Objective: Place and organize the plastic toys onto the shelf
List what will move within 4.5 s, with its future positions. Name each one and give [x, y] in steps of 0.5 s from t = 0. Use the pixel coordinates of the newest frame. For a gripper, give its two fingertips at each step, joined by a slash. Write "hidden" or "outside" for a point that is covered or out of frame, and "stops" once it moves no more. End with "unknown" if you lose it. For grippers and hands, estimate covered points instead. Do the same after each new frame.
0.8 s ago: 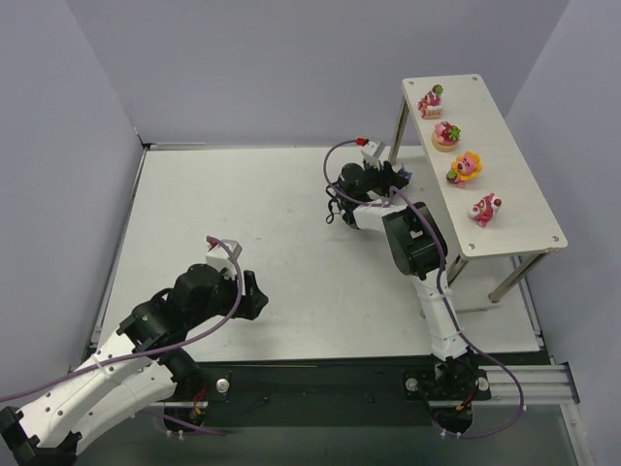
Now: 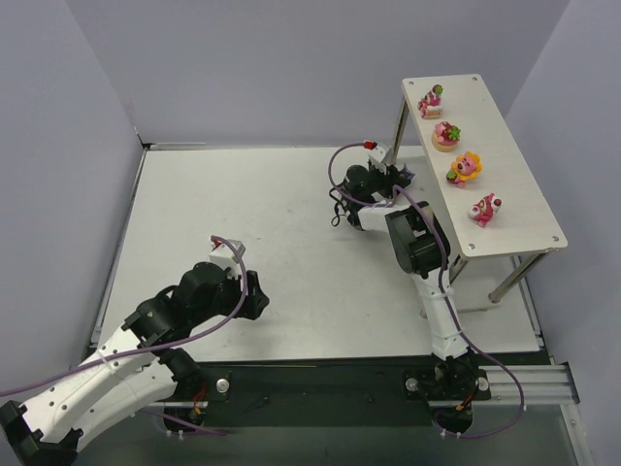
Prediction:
robot's left gripper: [242, 293]/[269, 299] [242, 293]/[269, 299] [241, 293]/[268, 299] [241, 293]/[268, 299] [241, 292]/[268, 298] [240, 291]/[268, 298] [239, 290]/[266, 297] [223, 290]/[253, 293] stops
robot's right gripper: [401, 172]/[408, 177] [399, 170]/[405, 174] [397, 169]/[406, 175] [395, 170]/[407, 177] [390, 168]/[405, 178] [385, 169]/[401, 178] [370, 165]/[386, 174] [317, 148]/[340, 152] [297, 148]/[334, 142] [315, 248]/[348, 226]

